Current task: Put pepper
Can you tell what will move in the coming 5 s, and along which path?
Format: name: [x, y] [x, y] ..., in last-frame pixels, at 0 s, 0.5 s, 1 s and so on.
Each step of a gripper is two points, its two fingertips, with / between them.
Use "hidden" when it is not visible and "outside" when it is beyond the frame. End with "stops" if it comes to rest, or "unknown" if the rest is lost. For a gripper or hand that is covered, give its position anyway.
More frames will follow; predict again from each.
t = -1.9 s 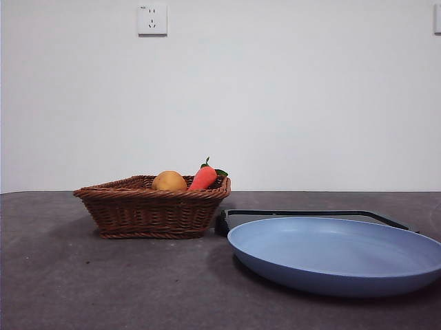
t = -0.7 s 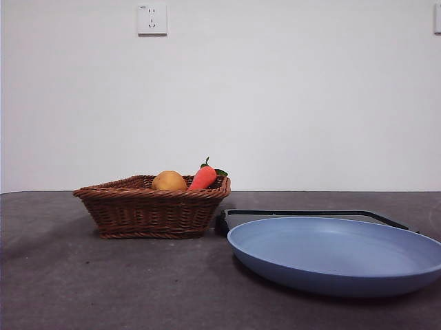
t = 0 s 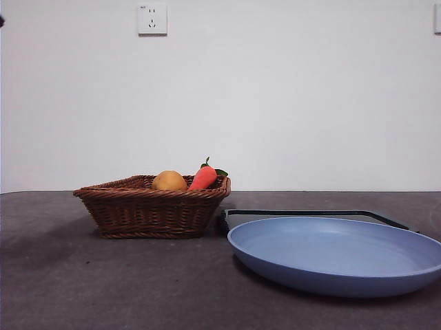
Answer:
blue plate: [338, 256] [338, 256] [338, 256] [338, 256] [336, 256] [345, 182] [360, 62] [366, 47] [367, 47] [356, 80] [331, 122]
green pepper: hidden hidden hidden hidden hidden hidden hidden hidden hidden [159, 131] [227, 115]
left gripper: [0, 58]/[3, 23] [0, 53]/[19, 15] [0, 47]/[27, 8] [1, 43]/[30, 5] [1, 43]/[30, 5] [39, 78]/[75, 48] [136, 137]/[172, 129] [147, 199]/[189, 193] [158, 205]/[178, 201] [154, 142]/[176, 144] [219, 111]/[247, 114]
right gripper: outside outside [422, 108]/[440, 120] [387, 212]/[427, 225] [395, 243]/[404, 247] [413, 168]/[421, 173] [440, 58]/[440, 65] [440, 43]/[440, 50] [440, 43]/[440, 49] [436, 70]/[440, 76] [406, 116]/[411, 121]

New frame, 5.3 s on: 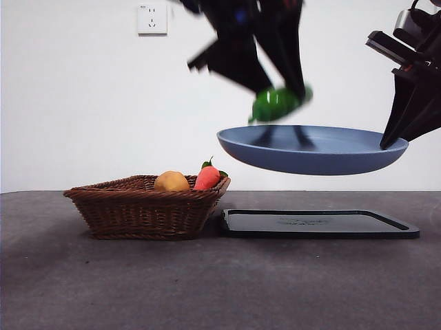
blue plate: [313, 149] [317, 157] [321, 163] [320, 175] [316, 196] [317, 211] [321, 213] stops
green pepper: [280, 103] [286, 142] [286, 147] [289, 161] [293, 187] [296, 204] [300, 206] stops
left gripper: [271, 98]/[302, 100] [283, 136]/[312, 138] [260, 75]/[291, 78] [227, 0]/[258, 6] outside outside outside outside outside outside outside
right gripper: [382, 148]/[387, 151] [389, 153]/[394, 155] [396, 157]/[402, 159] [389, 169]/[395, 172] [376, 193]/[382, 196] [376, 210]/[382, 212] [380, 189]/[393, 194] [381, 136]/[408, 145] [418, 9]/[440, 17] outside outside

